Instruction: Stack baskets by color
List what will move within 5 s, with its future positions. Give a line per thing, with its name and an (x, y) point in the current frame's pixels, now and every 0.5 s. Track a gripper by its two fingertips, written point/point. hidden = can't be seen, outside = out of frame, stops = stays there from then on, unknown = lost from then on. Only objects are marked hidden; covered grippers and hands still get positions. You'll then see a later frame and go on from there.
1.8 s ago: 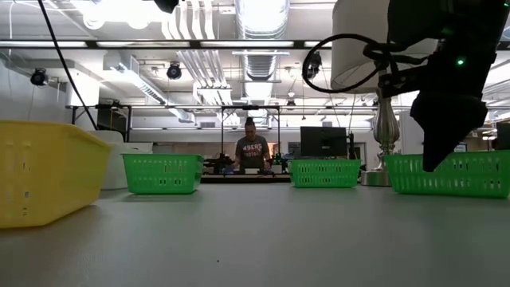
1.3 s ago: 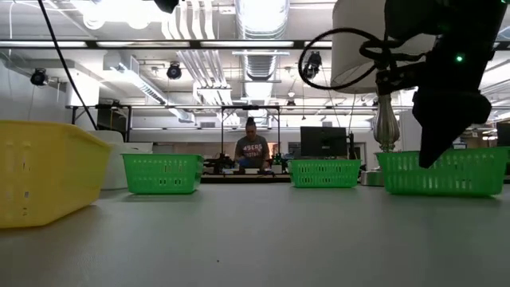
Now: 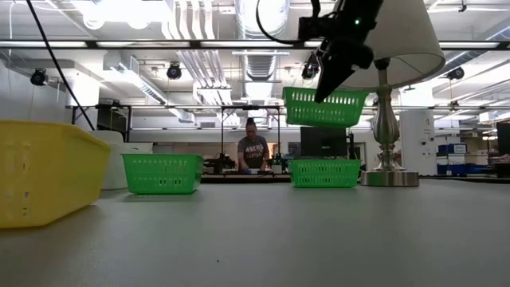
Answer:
green slotted basket: (324, 108) (323, 127) (322, 146) (322, 144) (321, 147) (320, 146) (322, 166) (323, 171) stops
robot's left gripper: outside outside outside outside outside outside outside outside (221, 6)/outside (225, 27)/(228, 20) (160, 80)/(163, 70)
robot's right gripper: (318, 101)/(318, 101) (314, 133)/(314, 133) (318, 141)/(317, 139) (318, 135)/(317, 133) (317, 142)/(317, 139) (315, 136)/(315, 134) (316, 146)/(315, 144) (319, 137)/(318, 133) (315, 96)/(314, 95) (326, 42)/(325, 43) outside

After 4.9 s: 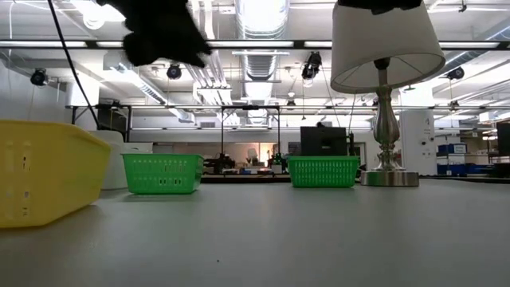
white plastic bin: hidden hidden hidden hidden hidden hidden (57, 57) (90, 71) (108, 88) (100, 114) (97, 129)
robot's left gripper: (202, 64)/(207, 54) outside outside outside outside outside outside (95, 62)/(95, 62) (94, 84)/(94, 84) (69, 118)/(69, 118) (80, 118)/(80, 118)
robot's right gripper: (339, 2)/(338, 3) (346, 11)/(345, 12) stops

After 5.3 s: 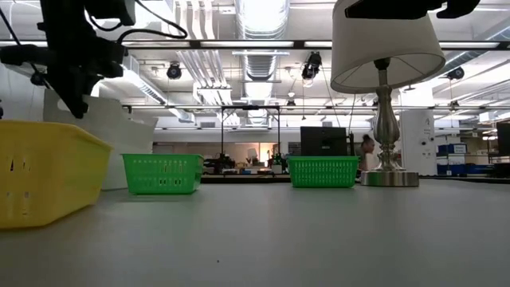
green slotted basket: (163, 173) (163, 173) (163, 173) (163, 173) (163, 173) (163, 173) (163, 173) (194, 162) (235, 149) (233, 155) (232, 161)
white plastic bin: (99, 128) (100, 128) (95, 143) stops
robot's left gripper: (80, 117)/(80, 117) (88, 116)/(87, 116) (101, 104)/(95, 105) (137, 88)/(137, 88) (192, 65)/(192, 65) (191, 135)/(190, 135) (191, 164)/(187, 168) (191, 160)/(190, 160) (224, 131)/(224, 131) (219, 136)/(219, 136) (221, 137)/(216, 138)
robot's right gripper: (347, 15)/(346, 15) (347, 15)/(346, 15) (347, 15)/(346, 15) (348, 16)/(347, 16) (348, 18)/(347, 18) (349, 19)/(348, 19) (349, 20)/(348, 20) (357, 23)/(353, 26) (326, 59)/(317, 67) (275, 107)/(266, 107) (263, 150)/(254, 146)

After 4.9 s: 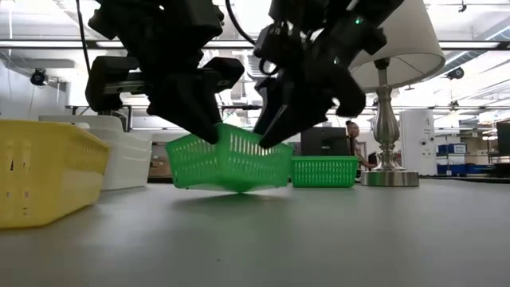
green slotted basket: (230, 160) (236, 166) (243, 171) (263, 157) (296, 115) (316, 138) (318, 145) (322, 156) (324, 168) stops
robot's left gripper: (220, 137)/(217, 138) (224, 136)/(214, 139) (225, 89)/(217, 90) (229, 34)/(224, 34) (216, 21)/(212, 19) (216, 22)/(213, 20) (215, 27)/(211, 26) (214, 30)/(210, 29) (214, 27)/(210, 25) (213, 28)/(210, 25) (216, 22)/(211, 23)
robot's right gripper: (264, 146)/(254, 142) (257, 161)/(255, 160) (254, 174)/(253, 173) (264, 157)/(264, 157) (291, 114)/(291, 114) (309, 137)/(309, 137) (311, 145)/(311, 145) (320, 150)/(320, 148) (313, 130)/(314, 129) (319, 85)/(317, 89) (356, 50)/(355, 56)

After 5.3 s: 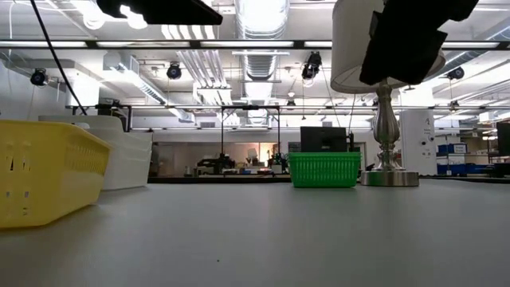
yellow slotted basket: (36, 172) (36, 172) (36, 172) (36, 172) (36, 172) (36, 172) (36, 172) (36, 172) (37, 172) (53, 168) (102, 145)
robot's left gripper: (218, 18)/(213, 18) (219, 17)/(214, 18) (219, 17)/(215, 17) (219, 17)/(215, 14) outside (212, 3)/outside outside outside outside outside (2, 125)/(0, 125)
robot's right gripper: (369, 75)/(368, 80) (360, 105)/(359, 108) (355, 102)/(354, 109) (365, 47)/(363, 67) (418, 8)/(410, 37) outside (440, 59)/(433, 68) (421, 65)/(414, 73) (421, 65)/(415, 73) (426, 65)/(416, 72) (312, 13)/(292, 31)

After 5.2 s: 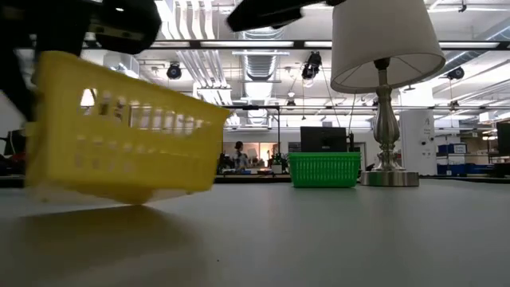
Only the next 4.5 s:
yellow slotted basket: (121, 136) (146, 137) (159, 138) (229, 131) (374, 49) (506, 49) hidden hidden hidden hidden
robot's left gripper: (37, 113)/(36, 113) (93, 111)/(93, 111) (103, 109)/(90, 111) (148, 39)/(115, 42) outside outside outside outside outside outside
robot's right gripper: (262, 9)/(240, 26) (193, 94)/(177, 99) (186, 117)/(186, 117) (250, 123)/(250, 123) outside outside outside outside outside outside

